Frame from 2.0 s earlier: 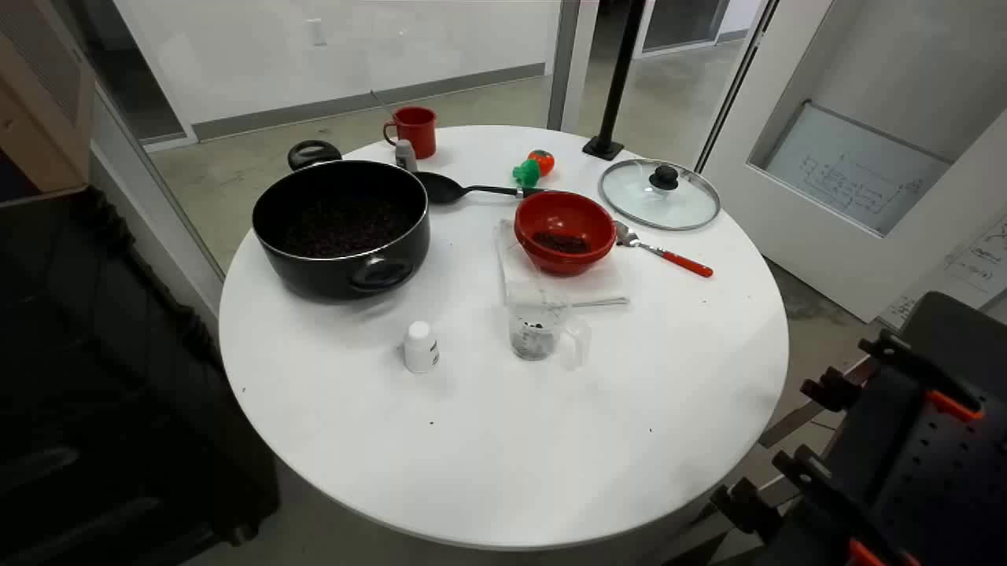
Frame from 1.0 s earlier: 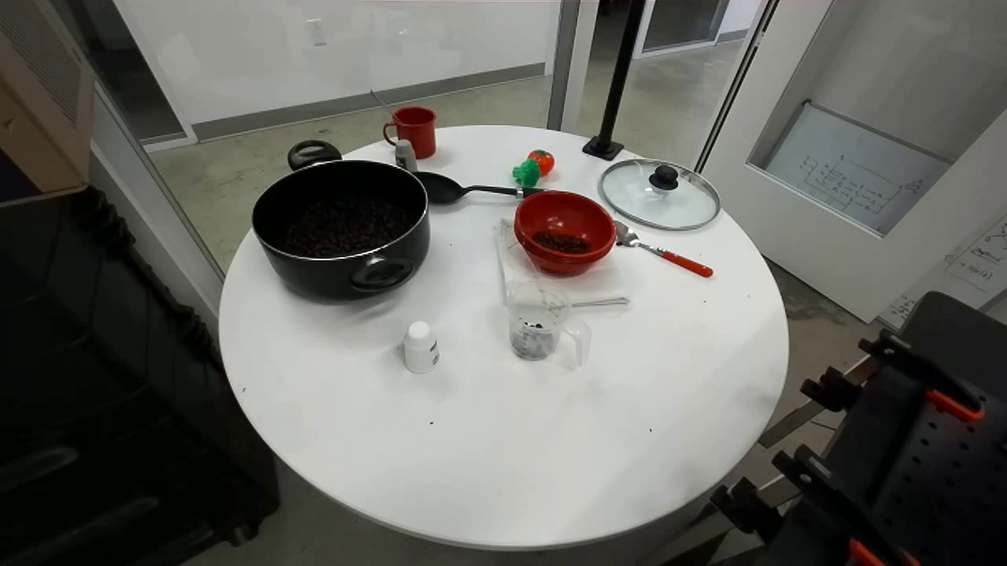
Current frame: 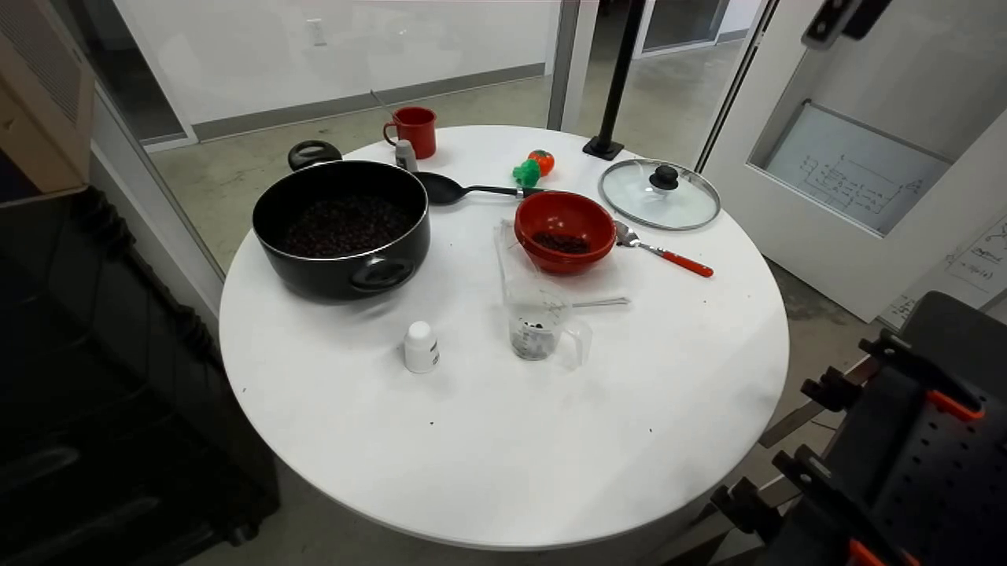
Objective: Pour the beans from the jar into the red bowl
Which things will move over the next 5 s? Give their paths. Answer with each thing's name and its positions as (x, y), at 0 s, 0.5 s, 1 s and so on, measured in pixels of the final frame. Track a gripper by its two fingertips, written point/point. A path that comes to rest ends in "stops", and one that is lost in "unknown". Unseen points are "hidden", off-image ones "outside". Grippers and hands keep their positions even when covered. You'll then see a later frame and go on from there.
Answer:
gripper: (847, 35)/(811, 47) (787, 154)/(757, 184) (726, 235)/(700, 276) (689, 279)/(662, 323) (691, 277)/(663, 320) (696, 272)/(667, 312) (659, 278)/(630, 320) (614, 289)/(581, 333) (611, 305)/(579, 348) (603, 318)/(573, 362) (592, 330)/(576, 354)

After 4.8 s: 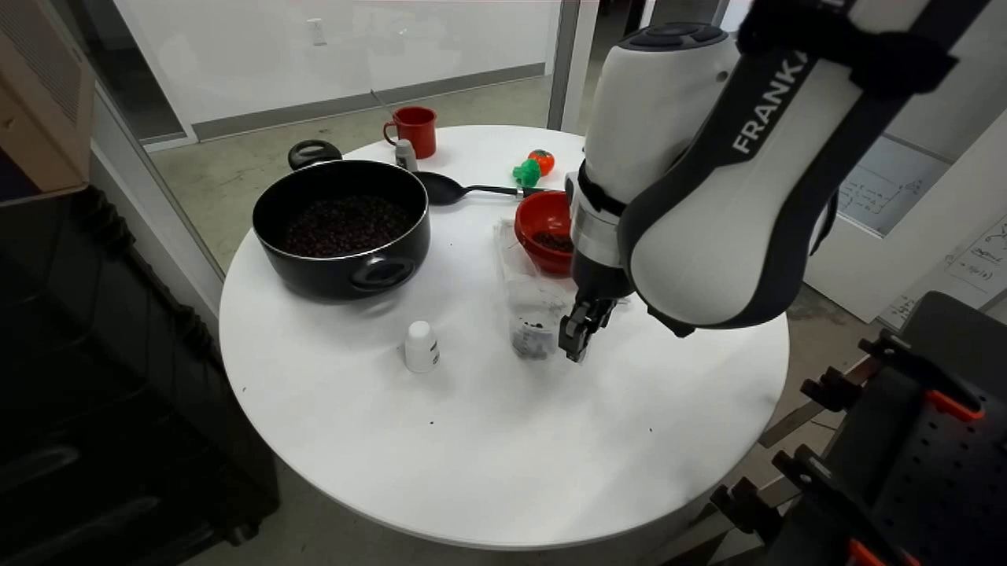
clear plastic measuring cup: (538, 327) (539, 300) (540, 272) (540, 244) (542, 226) (563, 215) (575, 211) (573, 214) (584, 218) (578, 197) (570, 172)
small portion of dark beans: (532, 341) (532, 318) (533, 294) (532, 270) (536, 256) (556, 247) (566, 244) (562, 247) (573, 252) (564, 229) (552, 201)
gripper: (597, 324)/(573, 359) (589, 337)/(581, 350) (592, 330)/(582, 341) (586, 262)/(573, 270) (592, 247)/(577, 251) (614, 216)/(598, 214) (627, 211)/(610, 205) (624, 212)/(608, 206) (646, 210)/(627, 202) (606, 155)/(588, 143) (596, 125)/(578, 115)

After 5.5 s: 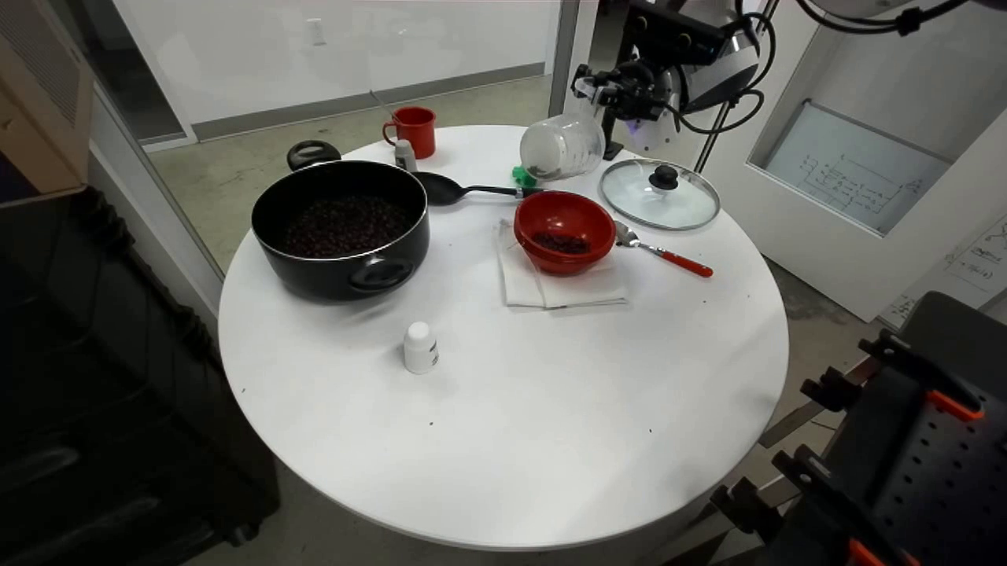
clear plastic measuring cup: (562, 145) (560, 125) (564, 113) (568, 107) (564, 141) (581, 195) (599, 244) (574, 269) (527, 289) (502, 317) (500, 326)
small portion of dark beans: (540, 171) (554, 230) (559, 237) stops
gripper: (597, 106)/(580, 98) (592, 81)/(575, 76) (597, 56)/(578, 52) (602, 50)/(581, 47) (595, 82)/(571, 79) (610, 148)/(586, 147) (633, 210)/(613, 215) (616, 258)/(600, 266) (568, 284)/(554, 293) (542, 310)/(528, 318) (556, 329)/(541, 346)

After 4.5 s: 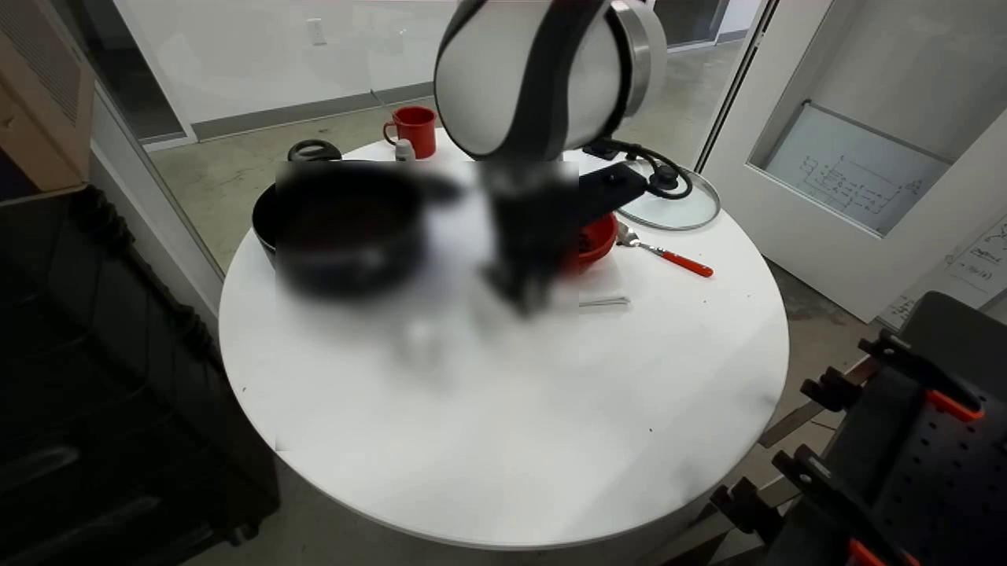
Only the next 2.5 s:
gripper: (541, 311)/(528, 320) (557, 329)/(541, 347) (576, 317)/(547, 357) (584, 288)/(551, 320) (583, 192)/(538, 212) (592, 139)/(542, 156)

